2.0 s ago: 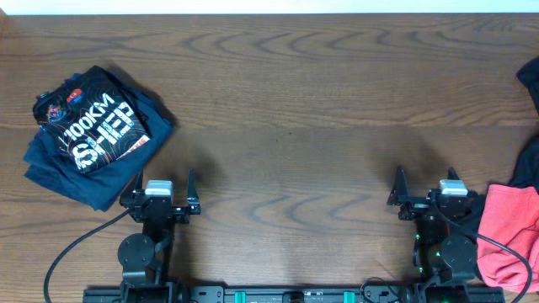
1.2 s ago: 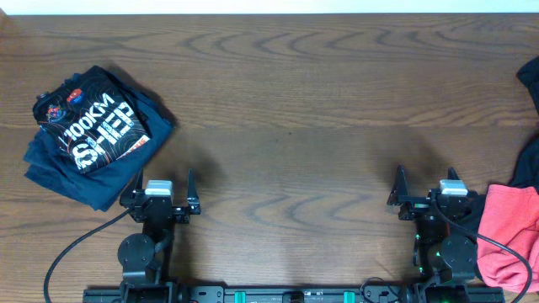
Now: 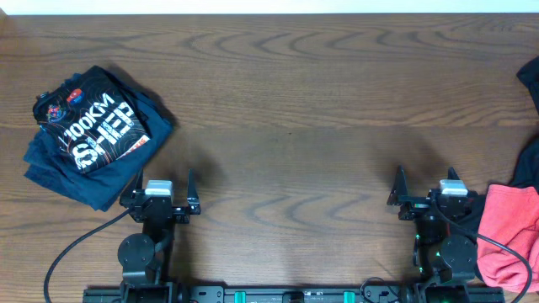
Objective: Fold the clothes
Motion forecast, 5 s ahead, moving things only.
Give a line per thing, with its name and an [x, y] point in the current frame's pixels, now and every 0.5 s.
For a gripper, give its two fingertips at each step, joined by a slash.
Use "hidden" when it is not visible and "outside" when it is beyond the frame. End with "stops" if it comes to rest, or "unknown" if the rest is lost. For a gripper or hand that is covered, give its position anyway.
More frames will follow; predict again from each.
black shirt: [524, 189] [524, 189] [524, 189] [524, 189] [524, 189] [524, 189] [514, 186] [474, 168] [419, 142] [408, 137] [408, 137]
coral red shirt: [512, 237] [512, 237] [512, 237] [512, 237] [512, 237] [512, 237] [507, 220] [472, 194] [419, 170] [408, 166] [408, 167]
robot's left gripper: [144, 170]/[190, 171] [144, 170]/[189, 171] [144, 170]/[190, 171] [156, 179]/[197, 176] [162, 187]/[203, 181] [165, 193]/[205, 185] stops
robot's right gripper: [400, 167]/[447, 169] [400, 167]/[447, 169] [399, 167]/[446, 169] [398, 172]/[444, 175] [413, 174]/[457, 189] [430, 195]/[468, 222] [441, 216]/[441, 216] [333, 143]/[333, 143] [344, 145]/[375, 149] [407, 190]/[431, 204] [455, 176]/[455, 176]

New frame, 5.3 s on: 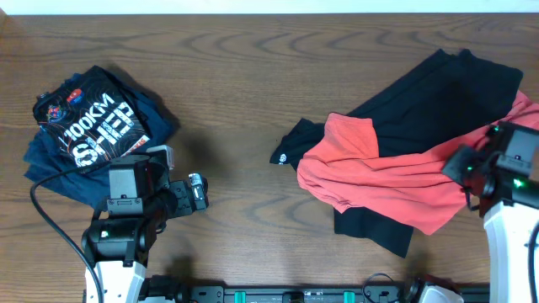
black shirt: [408, 137] [410, 135] [411, 131] [413, 127] [413, 128] [413, 128] [413, 129] [412, 129] stops
coral red shirt: [408, 167] [415, 165] [424, 161] [434, 157] stops
robot's right gripper: [447, 159]/[456, 164] [338, 194]/[356, 191] [338, 200]/[338, 200] [356, 142]/[356, 142] [363, 152]/[365, 152] [364, 155]/[366, 155] [366, 158]/[366, 158] [383, 151]/[383, 151] outside [494, 153]/[511, 170] [421, 162]/[432, 169]

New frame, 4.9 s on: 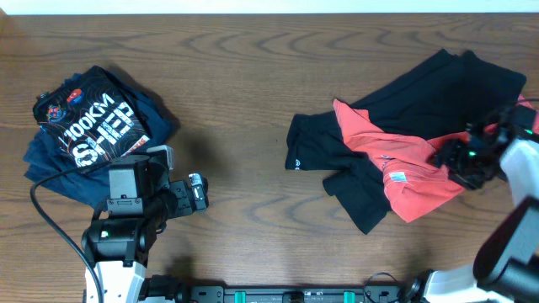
black shirt: [409, 132] [409, 132] [414, 137] [418, 141] [418, 141] [418, 141] [418, 141] [417, 141] [416, 141] [353, 120] [306, 106]
coral red shirt: [436, 158] [438, 156] [501, 153] [511, 165] [511, 168] [510, 168] [509, 168] [508, 168] [508, 168] [488, 154] [475, 144]
robot's left gripper: [166, 189]/[206, 182] [166, 189]/[206, 183] [166, 191]/[206, 184] [166, 192]/[206, 185] [166, 192]/[206, 185] [174, 188]/[213, 182] [222, 173]/[257, 175] [272, 168]/[304, 172] [292, 161]/[293, 161] [211, 70]/[212, 70] [183, 119]/[216, 102]
robot's right gripper: [426, 160]/[445, 174] [474, 137]/[474, 137] outside outside outside [457, 174]/[471, 185] [479, 188]/[483, 191] stops

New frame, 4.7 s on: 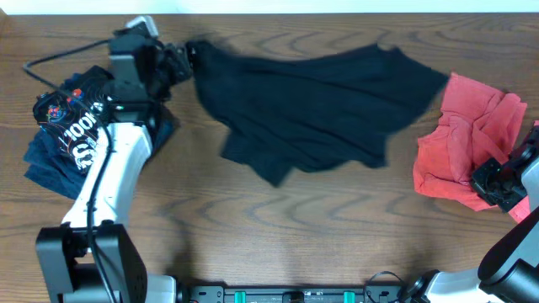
black shirt: [312, 106] [302, 105] [302, 105] [302, 105] [302, 105] [302, 105] [296, 112] [286, 115] [284, 116] stops
coral red shirt: [475, 145] [475, 143] [475, 132] [490, 125] [505, 145] stops
robot's left gripper: [172, 53]/[184, 47] [199, 141]/[234, 127] [231, 151]/[266, 146] [233, 158]/[267, 152] [232, 167]/[266, 159] [242, 174]/[275, 164] [257, 184]/[258, 184] [166, 171]/[186, 158] [224, 179]/[258, 169] [299, 192]/[329, 194] [296, 203]/[297, 203]
robot's right gripper: [477, 190]/[480, 193] [473, 178]/[476, 180] [459, 160]/[459, 160] [507, 173]/[513, 176] outside [491, 120]/[505, 128] [486, 124]/[500, 132] [480, 124]/[492, 131] [463, 123]/[477, 129] [455, 121]/[468, 126] [455, 120]/[469, 126]

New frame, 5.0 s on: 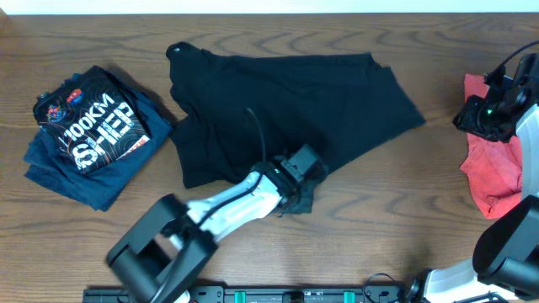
black shirt: [282, 119] [276, 115] [276, 115] [274, 130] [271, 145] [271, 156] [277, 151] [284, 145] [288, 141] stops
robot's left gripper: [296, 203]/[297, 203] [293, 134]/[295, 134] [276, 141]/[277, 141] [260, 190]/[261, 190] [257, 202]/[258, 202] [258, 202]/[258, 202] [258, 202]/[258, 202] [252, 195]/[253, 195] stops
robot's right gripper: [455, 120]/[469, 126] [455, 122]/[469, 127] [455, 122]/[469, 128] [454, 125]/[469, 131] [382, 147]/[395, 147] [335, 171]/[352, 167] [353, 129]/[353, 129] [423, 76]/[449, 81] [356, 183]/[376, 184] [352, 199]/[373, 203] [358, 194]/[358, 194]

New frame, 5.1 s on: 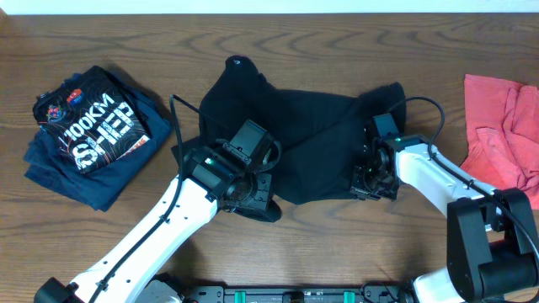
robot's left gripper: [256, 194]/[257, 194] [263, 190]/[264, 191] [291, 158]/[292, 159] [245, 170]/[283, 178] [273, 206]/[311, 191] [282, 206]/[308, 176] [286, 206]/[306, 172] [290, 197]/[298, 180] [282, 187]/[294, 167] [281, 183]/[289, 171] [283, 180]/[287, 174]
robot's right gripper: [359, 194]/[359, 194] [421, 173]/[421, 173] [439, 175]/[439, 175] [440, 175]/[440, 175] [440, 175]/[440, 175] [439, 174]/[439, 174] [436, 172]/[436, 172] stops

